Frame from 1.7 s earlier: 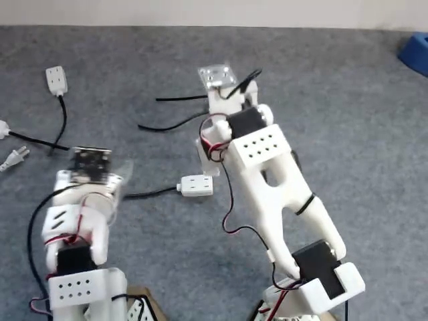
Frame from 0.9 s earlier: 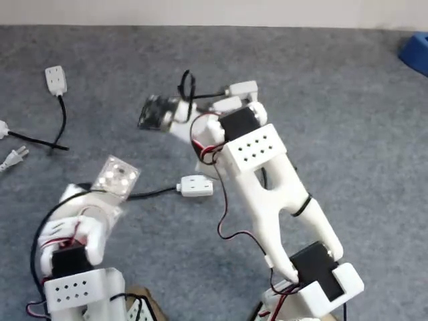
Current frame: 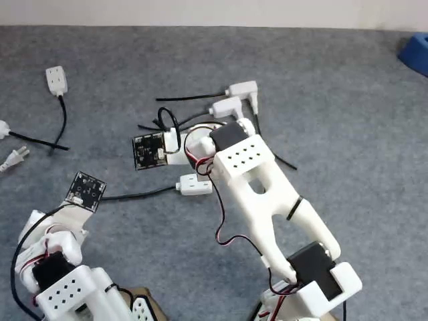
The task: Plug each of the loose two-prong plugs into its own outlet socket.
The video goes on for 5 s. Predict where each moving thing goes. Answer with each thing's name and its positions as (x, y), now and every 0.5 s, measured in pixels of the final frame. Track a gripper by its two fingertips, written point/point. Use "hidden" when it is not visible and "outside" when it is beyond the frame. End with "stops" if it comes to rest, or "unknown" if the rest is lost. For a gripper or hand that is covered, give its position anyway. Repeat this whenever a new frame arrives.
white outlet socket with black cord: (178, 189) (178, 189) (178, 189) (178, 189) (178, 188) (179, 186) (178, 181) (176, 175) (177, 171) (179, 168) (183, 166)
white two-prong plug with black cord: (201, 150) (195, 158) (191, 164) (194, 160) (194, 160) (193, 161) (196, 159) (197, 159) (193, 157) (188, 155) (180, 152)
right gripper: (211, 152)/(208, 159) (207, 160)/(205, 167) (204, 166)/(203, 172) (206, 162)/(205, 169) (205, 161)/(204, 168) (204, 162)/(204, 169) (208, 160)/(206, 168) (209, 160)/(208, 168) (206, 159)/(205, 166) (203, 157)/(201, 165) (198, 154)/(193, 163)

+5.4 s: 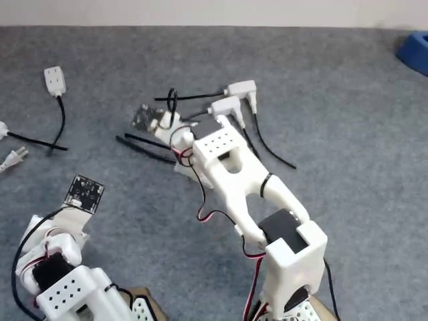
right gripper: (199, 150)/(187, 166) (199, 140)/(185, 159) (196, 145)/(183, 163) (191, 146)/(176, 163) (186, 142)/(170, 159) (183, 143)/(168, 160) (191, 141)/(176, 159) (188, 142)/(173, 159) (185, 143)/(171, 160) (183, 145)/(169, 161) (184, 147)/(172, 161)

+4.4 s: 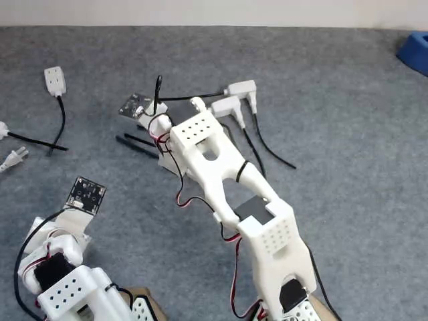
white two-prong plug with black cord: (181, 152) (181, 152) (181, 152) (180, 154) (177, 160) (173, 166) (174, 159) (184, 138) (200, 110) (196, 116) (190, 124)
left gripper: (74, 218)/(89, 237) (74, 218)/(89, 237) (74, 218)/(89, 237) (74, 218)/(89, 237) (74, 218)/(89, 237) (71, 220)/(87, 238) (70, 220)/(86, 239) (96, 206)/(124, 226) (140, 184)/(186, 206) (145, 178)/(190, 198) (148, 151)/(189, 167)
right gripper: (183, 144)/(169, 160) (184, 147)/(172, 161) (185, 149)/(175, 161) (185, 152)/(176, 162) (182, 158)/(176, 164) (179, 165)/(173, 170) (178, 157)/(173, 162) (187, 137)/(181, 141) (203, 112)/(196, 113) (200, 118)/(193, 118) (194, 126)/(186, 127)

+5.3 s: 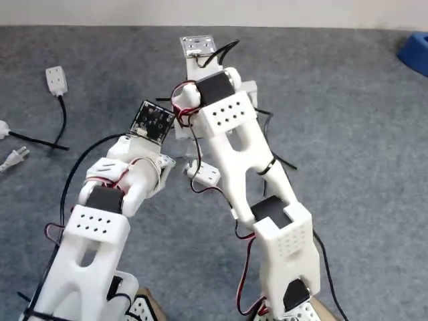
white two-prong plug with black cord: (189, 124) (187, 123) (190, 136) (215, 130) (205, 138) (203, 140) (205, 141) hidden hidden hidden hidden
left gripper: (151, 140)/(191, 157) (142, 136)/(181, 148) (132, 135)/(171, 143) (71, 153)/(108, 153) (61, 160)/(94, 160) (34, 179)/(57, 178) (15, 197)/(33, 194) (15, 200)/(34, 199) (20, 201)/(39, 200) (24, 201)/(45, 202) (26, 203)/(48, 204)
right gripper: (193, 127)/(186, 128) (191, 126)/(184, 126) (194, 138)/(187, 140) (219, 133)/(212, 134) (209, 139)/(203, 142) (207, 139)/(203, 145) (208, 138)/(207, 146) (216, 140)/(214, 145) (226, 142)/(221, 143) (235, 144)/(228, 142) (240, 151)/(234, 147)

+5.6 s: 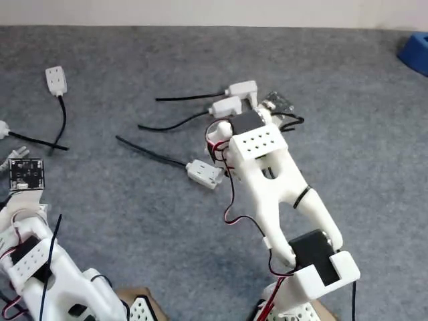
white two-prong plug with black cord: (244, 155) (244, 156) (245, 158) (232, 130) (219, 103) (209, 106) (202, 127) (202, 139) (201, 152) (192, 188) (192, 188)
left gripper: (27, 204)/(51, 207) (28, 205)/(51, 207) (29, 205)/(51, 208) (68, 181)/(100, 191) (107, 157)/(149, 174) (137, 154)/(182, 174) (157, 162)/(200, 183) (159, 157)/(201, 179) (162, 152)/(203, 175) (144, 175)/(181, 190) (78, 189)/(116, 197)
right gripper: (245, 159)/(240, 153) (245, 160)/(240, 154) (245, 162)/(239, 156) (233, 136)/(227, 132) (222, 111)/(214, 109) (213, 112)/(205, 111) (208, 130)/(199, 129) (212, 137)/(199, 136) (217, 144)/(199, 143) (246, 148)/(223, 142) (205, 177)/(187, 193)

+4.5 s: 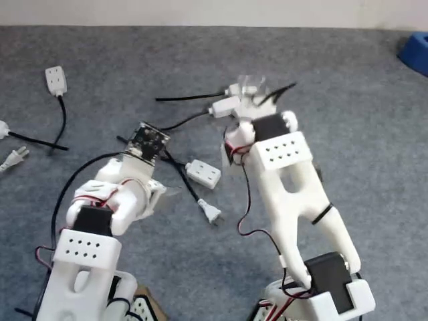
white outlet socket with black cord: (184, 165) (184, 165) (184, 165) (184, 165) (184, 165) (187, 159) (187, 155) stops
white two-prong plug with black cord: (192, 188) (192, 188) (192, 188) (192, 188) (192, 188) (210, 167) (210, 116) (204, 112) (198, 121) (192, 130) (199, 128)
left gripper: (144, 175)/(181, 190) (78, 189)/(116, 197) (58, 196)/(95, 201) (39, 203)/(75, 205) (37, 204)/(72, 207) (38, 202)/(76, 206) (102, 175)/(156, 185) (122, 164)/(177, 176) (127, 159)/(179, 172) (132, 154)/(181, 168) (134, 159)/(186, 181)
right gripper: (246, 148)/(223, 142) (205, 177)/(187, 193) (204, 182)/(188, 196) (203, 187)/(189, 200) (199, 189)/(192, 195) (214, 170)/(207, 172) (213, 123)/(205, 123) (207, 119)/(199, 119) (202, 128)/(194, 129) (197, 137)/(189, 138) (203, 135)/(195, 136)

